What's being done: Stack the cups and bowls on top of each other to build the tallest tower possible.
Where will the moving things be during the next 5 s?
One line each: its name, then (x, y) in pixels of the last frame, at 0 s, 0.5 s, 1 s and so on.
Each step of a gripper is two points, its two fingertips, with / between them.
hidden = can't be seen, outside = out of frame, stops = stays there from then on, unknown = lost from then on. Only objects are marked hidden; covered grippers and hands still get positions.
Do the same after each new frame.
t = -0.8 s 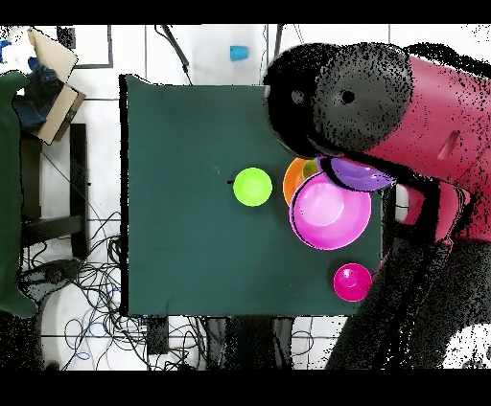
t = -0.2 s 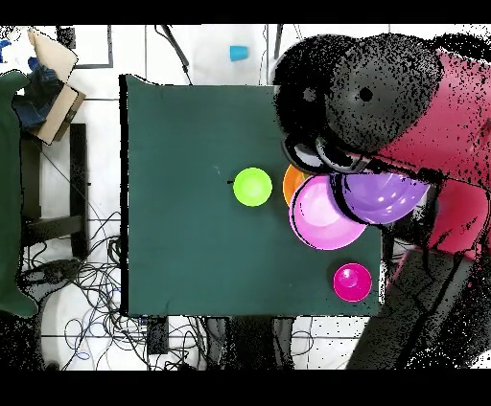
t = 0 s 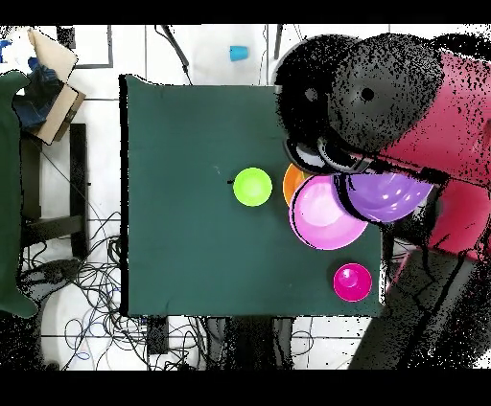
purple bowl: (388, 178) (393, 172) (393, 165) (383, 160) (375, 162) (373, 169) (367, 172) (359, 175) (355, 173) (349, 168) (345, 167)
gripper: (363, 136)/(363, 136) (372, 126)/(372, 126) (374, 121)/(374, 121) (363, 116)/(363, 116) (355, 124)/(355, 124) (357, 131)/(357, 131) (350, 139)/(350, 139) (343, 146)/(343, 146) (339, 145)/(339, 145) (325, 138)/(325, 138) (317, 141)/(317, 141)

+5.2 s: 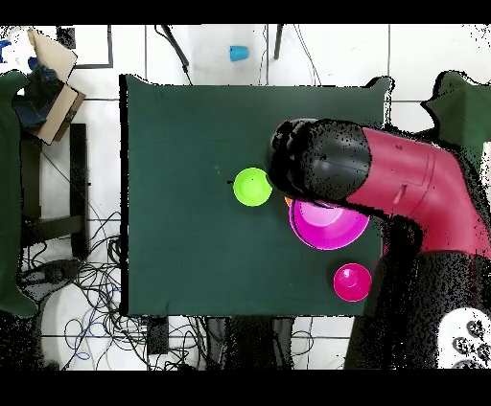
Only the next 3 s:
purple bowl: (344, 167) (344, 164) (351, 168) (353, 173) (351, 173) (349, 178) (347, 182)
gripper: (314, 143)/(314, 143) (307, 147)/(307, 147) (314, 153)/(314, 153) (318, 161)/(318, 161) (314, 161)/(314, 161) (313, 165)/(313, 165) (311, 171)/(311, 171)

